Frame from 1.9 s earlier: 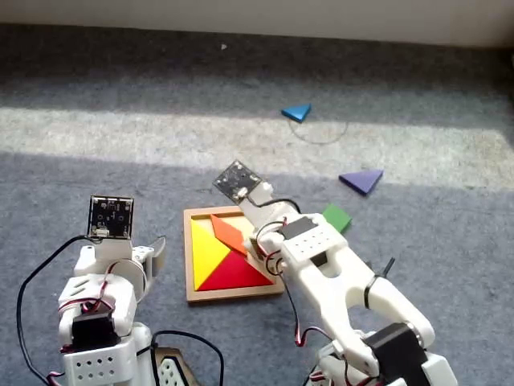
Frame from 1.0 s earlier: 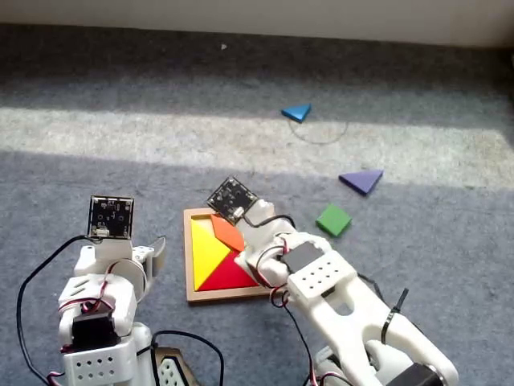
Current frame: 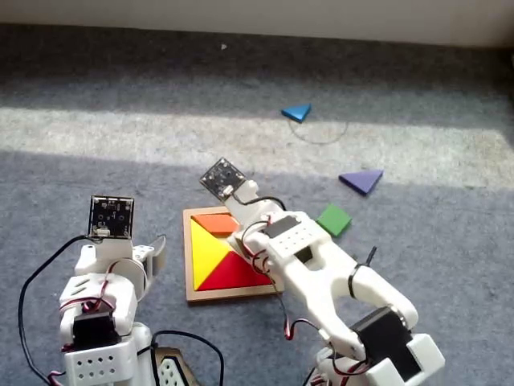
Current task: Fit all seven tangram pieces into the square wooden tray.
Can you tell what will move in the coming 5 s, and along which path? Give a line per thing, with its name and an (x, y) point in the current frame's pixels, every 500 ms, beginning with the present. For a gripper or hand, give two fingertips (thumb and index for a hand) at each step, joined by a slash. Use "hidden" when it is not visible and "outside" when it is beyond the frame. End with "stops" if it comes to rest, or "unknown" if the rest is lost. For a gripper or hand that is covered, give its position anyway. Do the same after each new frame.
right gripper: (243, 234)/(250, 228) (239, 228)/(246, 222) (251, 220)/(259, 215) (288, 221)/(300, 216) (320, 222)/(341, 216) (316, 225)/(349, 216) (317, 227)/(347, 219) (304, 226)/(329, 217) (254, 248)/(274, 233) (240, 252)/(260, 236) (239, 249)/(259, 233)

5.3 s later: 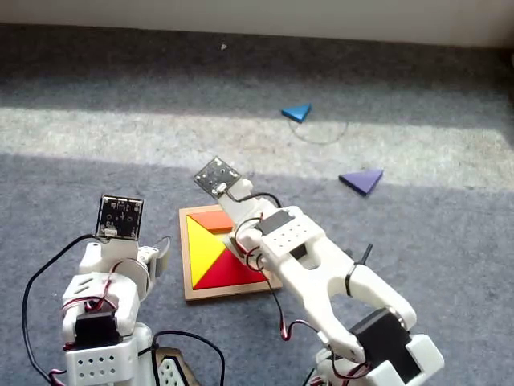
green square: hidden hidden (252, 231) (248, 228) (246, 230) (247, 233) (247, 233) (247, 233) (247, 235) (249, 243) (249, 243)
right gripper: (239, 249)/(260, 233) (249, 247)/(267, 233) (254, 243)/(269, 231) (253, 241)/(265, 232) (252, 245)/(264, 236) (254, 247)/(265, 238) (252, 242)/(262, 234) (248, 236)/(256, 229) (249, 250)/(257, 244) (257, 254)/(265, 248) (255, 249)/(263, 243)

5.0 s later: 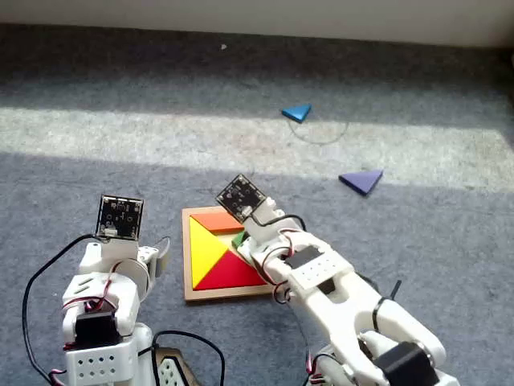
right gripper: (255, 249)/(263, 243) (255, 257)/(263, 250) (270, 243)/(278, 236) (303, 187)/(314, 184) (307, 133)/(323, 131) (290, 111)/(312, 114) (289, 112)/(311, 115) (291, 119)/(311, 119) (292, 113)/(310, 113) (291, 118)/(309, 117) (292, 132)/(308, 129)
human hand: outside outside outside outside outside (329, 362)/(361, 368) (343, 374)/(377, 380) outside outside (341, 382)/(353, 384) outside

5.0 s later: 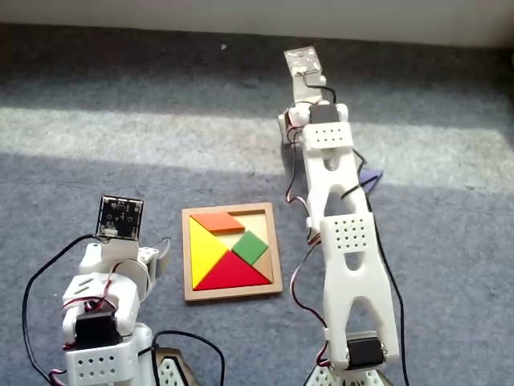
small blue triangle: hidden (296, 163) hidden hidden hidden hidden (227, 229) (229, 237) (231, 244) stops
right gripper: (292, 132)/(308, 129) (288, 159)/(304, 155) (289, 159)/(306, 154) (278, 148)/(294, 142) (259, 171)/(275, 164) (239, 202)/(255, 195) (219, 234)/(234, 225) (221, 242)/(237, 233) (223, 250)/(239, 240) (230, 245)/(245, 235) (238, 233)/(251, 225)

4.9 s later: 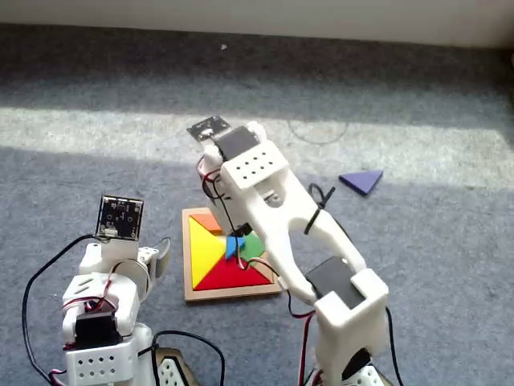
right gripper: (239, 233)/(251, 225) (238, 240)/(249, 233) (239, 257)/(248, 250) (230, 259)/(238, 252) (223, 244)/(232, 238) (225, 238)/(233, 232) (229, 234)/(237, 228) (232, 230)/(240, 224) (229, 242)/(237, 235) (239, 228)/(248, 223) (244, 218)/(253, 213)

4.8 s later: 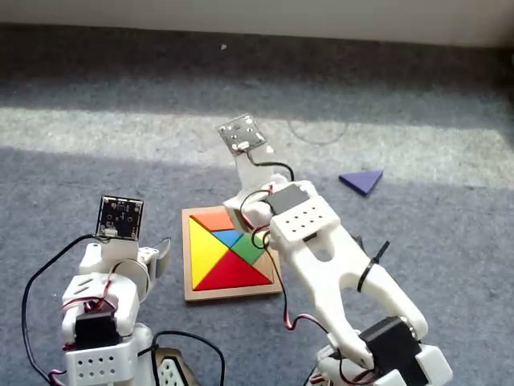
purple triangle: (363, 180) (363, 180) (363, 180) hidden (363, 180) (363, 180) (362, 179) (361, 179) (361, 179) (358, 172) (345, 163)
right gripper: (248, 211)/(257, 207) (239, 227)/(247, 222) (237, 213)/(246, 207) (319, 176)/(338, 177) (349, 162)/(369, 180) (357, 164)/(369, 192) (357, 164)/(370, 192) (357, 165)/(371, 191) (359, 168)/(372, 189) (356, 162)/(369, 182) (339, 155)/(358, 170)

